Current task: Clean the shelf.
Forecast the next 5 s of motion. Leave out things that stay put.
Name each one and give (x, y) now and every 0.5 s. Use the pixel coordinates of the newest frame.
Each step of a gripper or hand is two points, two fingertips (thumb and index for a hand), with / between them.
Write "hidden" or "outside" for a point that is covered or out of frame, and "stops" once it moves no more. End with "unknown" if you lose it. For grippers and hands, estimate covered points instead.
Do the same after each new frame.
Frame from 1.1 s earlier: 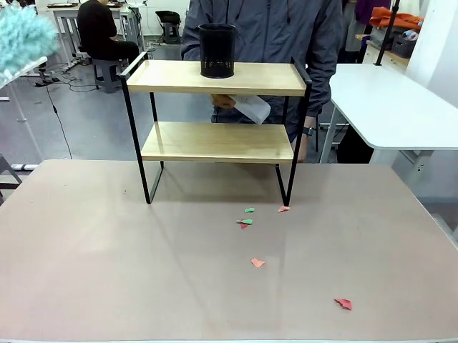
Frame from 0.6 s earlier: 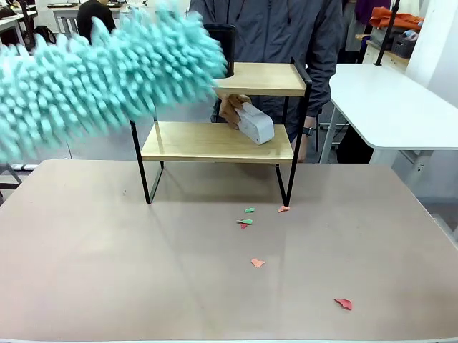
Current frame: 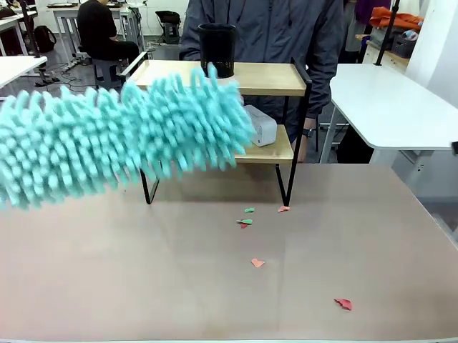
turquoise microfiber duster: (111, 139) (175, 234) (189, 242) (190, 242) (188, 244) (189, 244) (194, 239) (199, 234) (204, 229) (298, 156) (392, 83)
hand on the left: (230, 114)/(226, 124) (209, 126)/(205, 134) stops
robot's left gripper: outside outside (15, 252)/(23, 250) (16, 252)/(24, 250) (10, 253)/(19, 251) (9, 254)/(18, 252) (10, 252)/(19, 251) (2, 252)/(28, 248) outside/(30, 200) outside outside
robot's right gripper: outside (346, 154)/(349, 130) (275, 217)/(277, 202) (289, 266)/(303, 270) (286, 265)/(297, 268) (281, 270)/(288, 272) (282, 280)/(285, 280) (283, 279)/(286, 279) (290, 268)/(292, 268) (400, 200)/(408, 197) outside

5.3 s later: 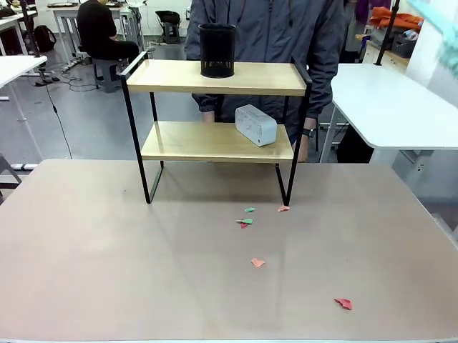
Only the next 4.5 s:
turquoise microfiber duster: (449, 39) (421, 151) (417, 161) (417, 154) (409, 138) (369, 84) (329, 30) (273, 23) (266, 23) (266, 23)
hand on the left: (213, 126)/(209, 134) (211, 126)/(208, 134) (211, 125)/(207, 133) (210, 125)/(207, 133) (210, 125)/(206, 133) (205, 126)/(202, 134) (201, 127)/(198, 135) (187, 131)/(183, 139) (183, 133)/(179, 141) (182, 131)/(178, 139)
hand on the right: (296, 156)/(299, 166) (299, 152)/(300, 160) (369, 138)/(357, 152) (383, 129)/(371, 142) (373, 119)/(365, 129) (342, 95)/(336, 102) (312, 71)/(308, 76) (269, 59)/(264, 64) (264, 58)/(258, 63) (264, 58)/(258, 63)
robot's right gripper: outside outside outside outside outside outside (401, 179)/(415, 137) (321, 189)/(328, 145) (346, 184)/(355, 141) (345, 185)/(354, 142)

